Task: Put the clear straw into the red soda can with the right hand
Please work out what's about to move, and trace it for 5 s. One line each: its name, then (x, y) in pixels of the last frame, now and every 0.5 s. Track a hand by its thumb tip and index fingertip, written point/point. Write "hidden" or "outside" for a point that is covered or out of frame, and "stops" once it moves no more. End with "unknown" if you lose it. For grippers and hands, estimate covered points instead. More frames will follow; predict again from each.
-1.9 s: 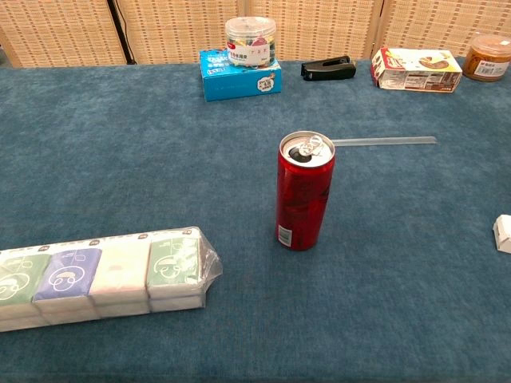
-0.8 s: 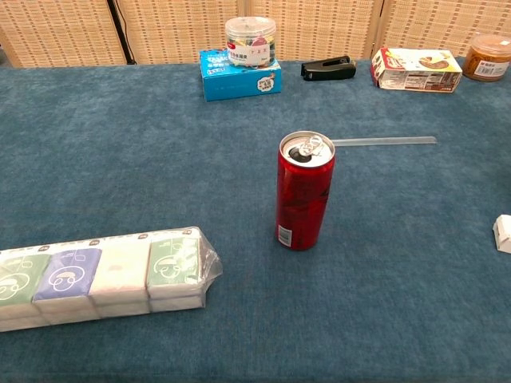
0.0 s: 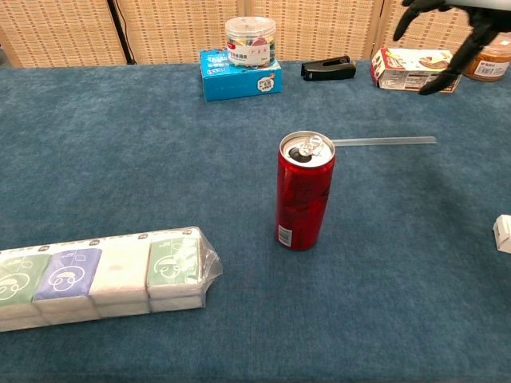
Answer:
clear straw: (383, 141) (383, 141) (383, 141) (383, 141) (383, 141) (383, 141) (383, 141) (383, 140) (383, 139) (381, 132) (379, 107)
right robot hand: (422, 92)/(395, 38) (363, 119)/(346, 84) (359, 138)/(345, 108) (355, 149)/(345, 123) (351, 143)/(344, 125) (352, 143)/(346, 128) (353, 144)/(349, 132) (355, 144)/(351, 135) (356, 144)/(353, 137) (355, 138)/(351, 131) (356, 108)/(352, 101)

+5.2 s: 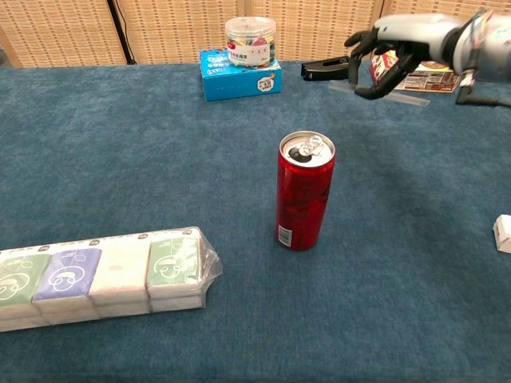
clear straw: (379, 93) (395, 32) (392, 26) (381, 18) (354, 25) (341, 11) (321, 24) (302, 32) (287, 51) (286, 57) (280, 61)
right robot hand: (357, 92)/(353, 84) (375, 10)/(370, 0) (378, 0)/(382, 0) (374, 0)/(378, 0) (350, 0)/(354, 0) (338, 0)/(342, 0) (317, 0)/(321, 0) (296, 0)/(300, 0) (279, 0)/(283, 0) (276, 0)/(280, 0) (270, 0)/(274, 0)

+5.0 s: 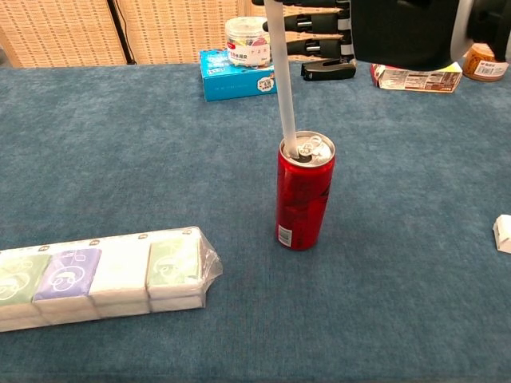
clear straw: (280, 61) (279, 63) (279, 65) (281, 75) (282, 97) (287, 122) (294, 144) (298, 158) (299, 175) stops
right robot hand: (270, 0)/(274, 0) (268, 0)/(272, 0) (269, 1)/(273, 0) (267, 14)/(271, 0) (271, 58)/(273, 38) (277, 89)/(278, 64) (285, 119)/(284, 90) (295, 126)/(288, 103) (312, 106)/(274, 94) (377, 59)/(339, 36) (509, 34)/(480, 6)

